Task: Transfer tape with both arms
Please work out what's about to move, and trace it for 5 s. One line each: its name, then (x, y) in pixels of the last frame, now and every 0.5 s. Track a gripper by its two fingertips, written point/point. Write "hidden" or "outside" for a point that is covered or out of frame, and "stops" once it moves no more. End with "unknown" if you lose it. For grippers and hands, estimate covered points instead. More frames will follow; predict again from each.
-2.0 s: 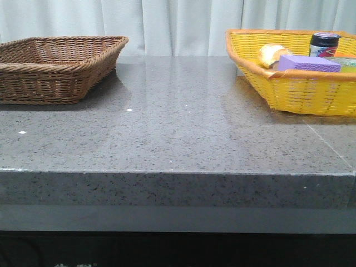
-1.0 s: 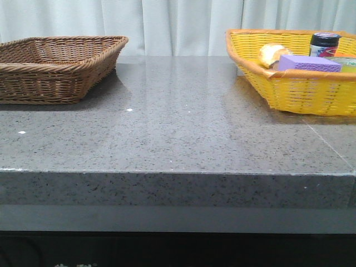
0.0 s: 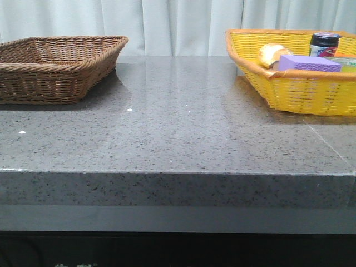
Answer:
yellow tape roll: (350, 74) (350, 74) (350, 74) (350, 74) (350, 74) (350, 74) (350, 74) (349, 61) (332, 23) (226, 4) (171, 57)
robot's right gripper: outside outside outside outside outside outside outside outside outside outside (176, 48)/(186, 45)

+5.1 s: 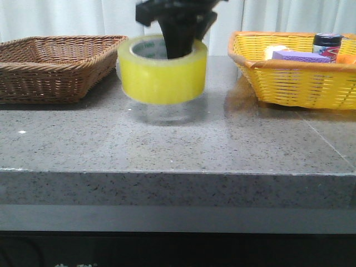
yellow tape roll: (163, 70) (163, 88) (164, 99) (164, 99) (164, 99) (164, 99) (164, 99) (164, 99) (165, 99) (159, 45) (105, 12)
robot's left gripper: outside outside outside outside outside outside (144, 29)/(164, 40) (175, 91)/(195, 103) (182, 103)/(189, 107) (180, 49)/(188, 52) (113, 2)/(120, 4)
robot's right gripper: (180, 61)/(190, 57) (175, 82)/(191, 74) outside outside outside stops

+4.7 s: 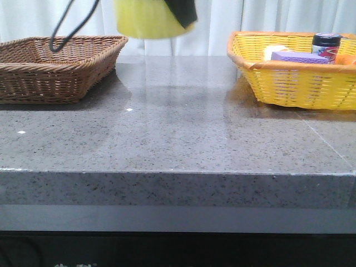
yellow tape roll: (155, 12) (74, 12) (40, 30) (41, 59) (41, 66) stops
robot's left gripper: (168, 13)/(175, 15) (80, 2)/(87, 4) (53, 47)/(60, 48) (51, 57)/(71, 60) outside outside outside stops

